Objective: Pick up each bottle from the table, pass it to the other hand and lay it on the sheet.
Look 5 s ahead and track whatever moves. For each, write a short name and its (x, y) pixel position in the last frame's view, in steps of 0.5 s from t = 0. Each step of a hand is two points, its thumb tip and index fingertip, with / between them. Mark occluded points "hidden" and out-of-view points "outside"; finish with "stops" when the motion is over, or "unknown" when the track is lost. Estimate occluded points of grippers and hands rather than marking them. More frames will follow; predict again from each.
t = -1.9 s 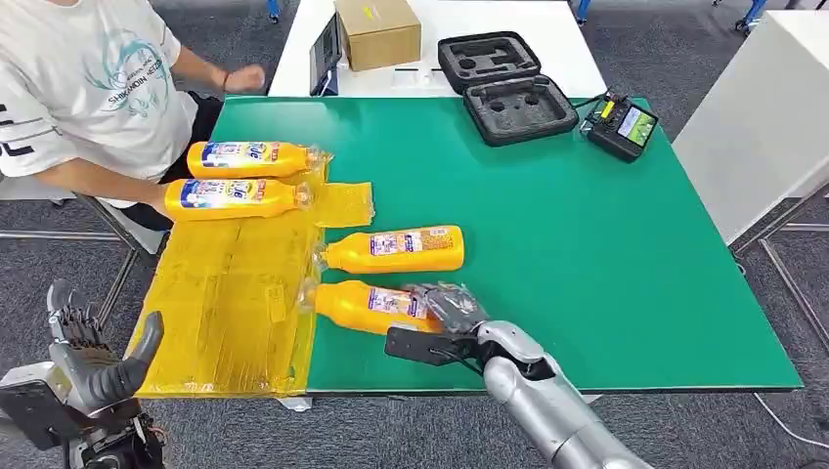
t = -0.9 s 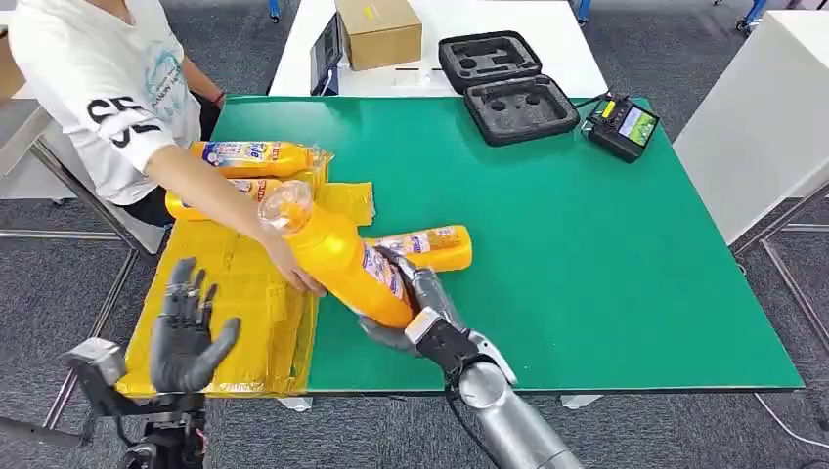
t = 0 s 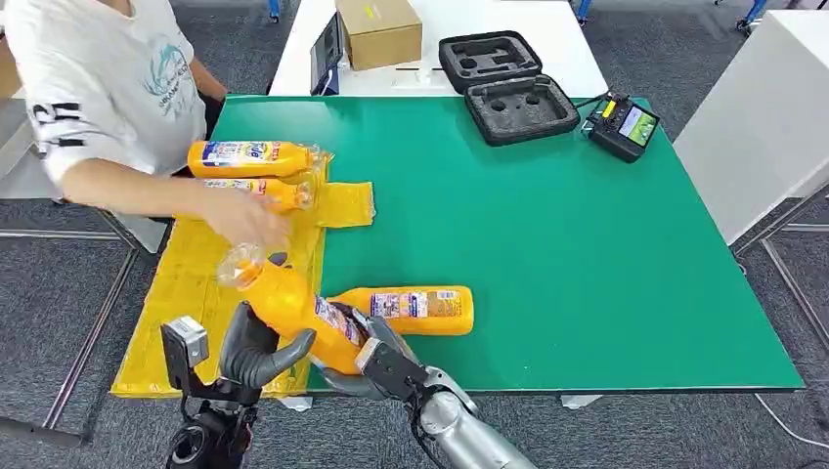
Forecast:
orange detergent bottle: (301, 311) (301, 310) (270, 302) (240, 295) (202, 284) (187, 281) (189, 284) (203, 284) (197, 295) (193, 300) (189, 304)
left robot hand: (311, 332)/(281, 255) (310, 324)/(284, 258) (277, 311)/(247, 249) (245, 298)/(211, 241) (222, 297)/(172, 248) (210, 305)/(186, 248) (218, 307)/(224, 246) (236, 303)/(250, 249) (244, 315)/(247, 267) (249, 317)/(253, 266) (254, 320)/(258, 264)
right robot hand: (320, 369)/(330, 303) (320, 369)/(332, 302) (319, 364)/(329, 287) (319, 360)/(327, 272) (342, 342)/(345, 250) (340, 338)/(363, 225) (323, 341)/(367, 209) (286, 365)/(312, 225) (269, 376)/(285, 238) (268, 376)/(284, 243) (267, 377)/(284, 247)
human hand on the left: (275, 210)/(288, 238) (183, 140)/(189, 158) (186, 159)/(193, 174) (189, 178)/(196, 190) (186, 184)/(195, 195) stops
human hand on the right: (229, 100)/(225, 110) (245, 92)/(237, 101) (255, 91)/(250, 100) (265, 90)/(262, 99) stops

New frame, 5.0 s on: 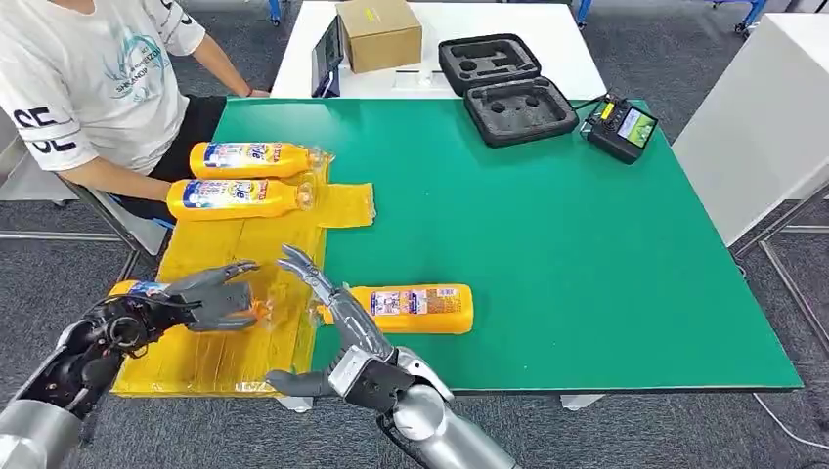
orange detergent bottle: (189, 304) (188, 320) (192, 325) (206, 259) (213, 232) stops
orange detergent bottle: (395, 310) (395, 310) (395, 310) (395, 310) (395, 310) (395, 309) (395, 307) (387, 299) (345, 288) (335, 267) (343, 238)
left robot hand: (254, 320)/(258, 264) (246, 284)/(268, 262) (227, 240)/(183, 162) (185, 264)/(96, 200) (166, 282)/(56, 227) (162, 296)/(52, 243) (161, 302)/(52, 250) (162, 302)/(54, 251) (167, 304)/(64, 250) (175, 314)/(84, 261) (218, 333)/(178, 264)
right robot hand: (267, 377)/(284, 247) (268, 381)/(282, 255) (266, 389)/(275, 263) (318, 357)/(328, 268) (349, 341)/(360, 269) (362, 335)/(376, 273) (369, 327)/(390, 273) (373, 319)/(393, 266) (363, 321)/(359, 267) (356, 311)/(359, 250) (353, 291)/(371, 228)
human hand on the left: (187, 188)/(196, 200) (110, 227)/(93, 264) (124, 293)/(106, 326) (154, 232)/(141, 258) (172, 203)/(167, 224) (183, 190)/(187, 206) stops

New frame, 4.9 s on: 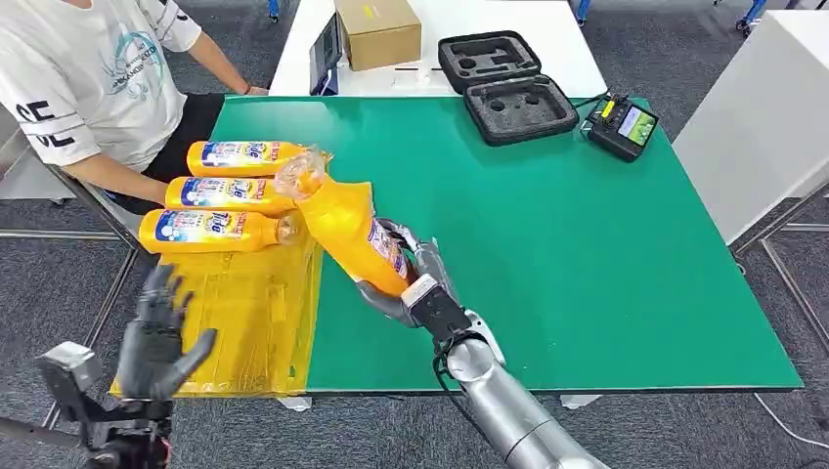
orange detergent bottle: (350, 231) (317, 266) (284, 302) (270, 320) (268, 326) (264, 324) (228, 304) (204, 283) (208, 288) (213, 297) (215, 297)
left robot hand: (211, 332)/(168, 264) (246, 340)/(216, 263) (280, 348)/(264, 262) (294, 351)/(281, 270) (293, 350)/(276, 285) (297, 346)/(266, 283) (263, 320)/(209, 276) (232, 307)/(202, 256) (231, 320)/(235, 260) (236, 331)/(249, 272) (236, 332)/(254, 274)
right robot hand: (359, 284)/(378, 222) (332, 319)/(345, 254) (305, 355)/(311, 286) (293, 372)/(298, 302) (291, 376)/(298, 307) (285, 385)/(306, 295) (310, 354)/(320, 247) (327, 347)/(345, 217) (309, 354)/(359, 214) (294, 350)/(361, 215) (293, 347)/(363, 216)

